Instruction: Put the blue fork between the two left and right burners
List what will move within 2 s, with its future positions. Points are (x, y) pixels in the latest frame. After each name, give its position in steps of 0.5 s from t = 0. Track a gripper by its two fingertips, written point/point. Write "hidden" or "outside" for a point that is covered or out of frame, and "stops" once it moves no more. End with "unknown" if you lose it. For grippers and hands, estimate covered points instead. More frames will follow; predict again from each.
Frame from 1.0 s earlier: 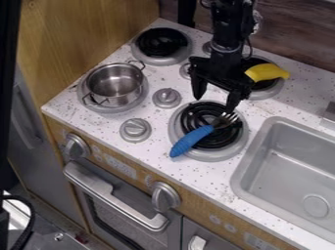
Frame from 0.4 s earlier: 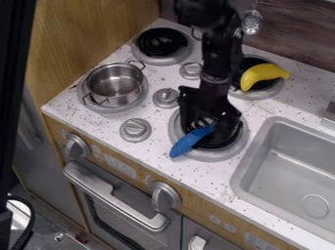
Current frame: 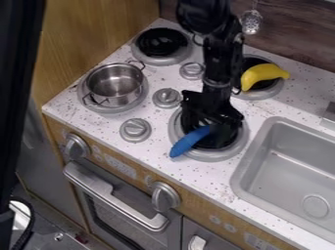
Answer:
blue-handled fork: (201, 134) (205, 142) (209, 142) (193, 101) (189, 86)
black robot gripper: (189, 132)/(221, 145) (201, 136)/(219, 145) (206, 136)/(220, 145) (191, 95)/(203, 101) (187, 81)/(199, 85)

